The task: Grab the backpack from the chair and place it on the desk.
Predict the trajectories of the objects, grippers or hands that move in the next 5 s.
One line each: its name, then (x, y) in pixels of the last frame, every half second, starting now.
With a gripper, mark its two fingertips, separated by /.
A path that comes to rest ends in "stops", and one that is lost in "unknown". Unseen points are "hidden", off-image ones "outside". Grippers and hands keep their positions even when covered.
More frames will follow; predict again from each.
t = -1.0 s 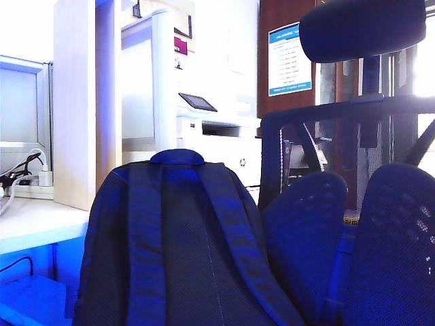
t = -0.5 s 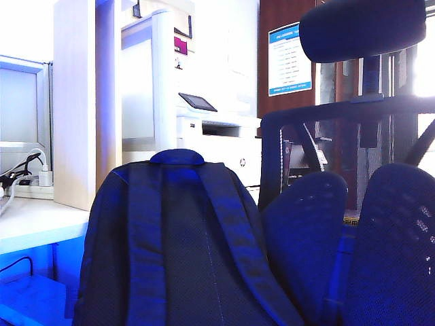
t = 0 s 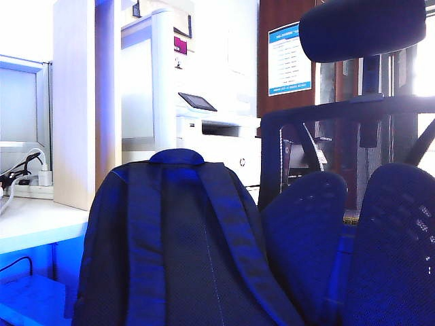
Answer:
dark backpack: (184, 261) (184, 261) (184, 261) (184, 261) (184, 261) (185, 257) (167, 236) (114, 178) (57, 115) (24, 79) (14, 133)
left gripper: outside outside (70, 44)/(29, 75) (128, 146)/(92, 164) (148, 174)/(118, 185) (146, 168)/(130, 173) (142, 132)/(134, 134) outside outside outside outside
right gripper: outside outside outside outside (376, 0)/(412, 46) (372, 8)/(410, 53) (368, 10)/(407, 57) (352, 5)/(387, 41) (334, 0)/(365, 22) (326, 0)/(355, 12) (323, 0)/(352, 10)

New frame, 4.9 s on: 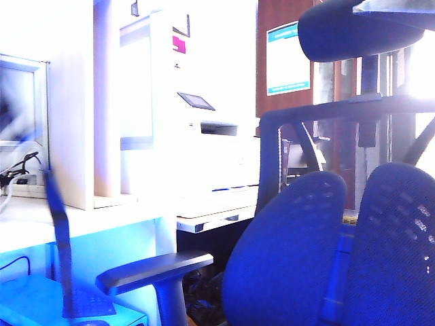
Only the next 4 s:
dark backpack: (10, 112) (24, 196) (16, 232) (8, 235) stops
right gripper: (324, 0)/(353, 10) (320, 0)/(348, 8) (317, 0)/(345, 6) outside outside outside outside outside outside

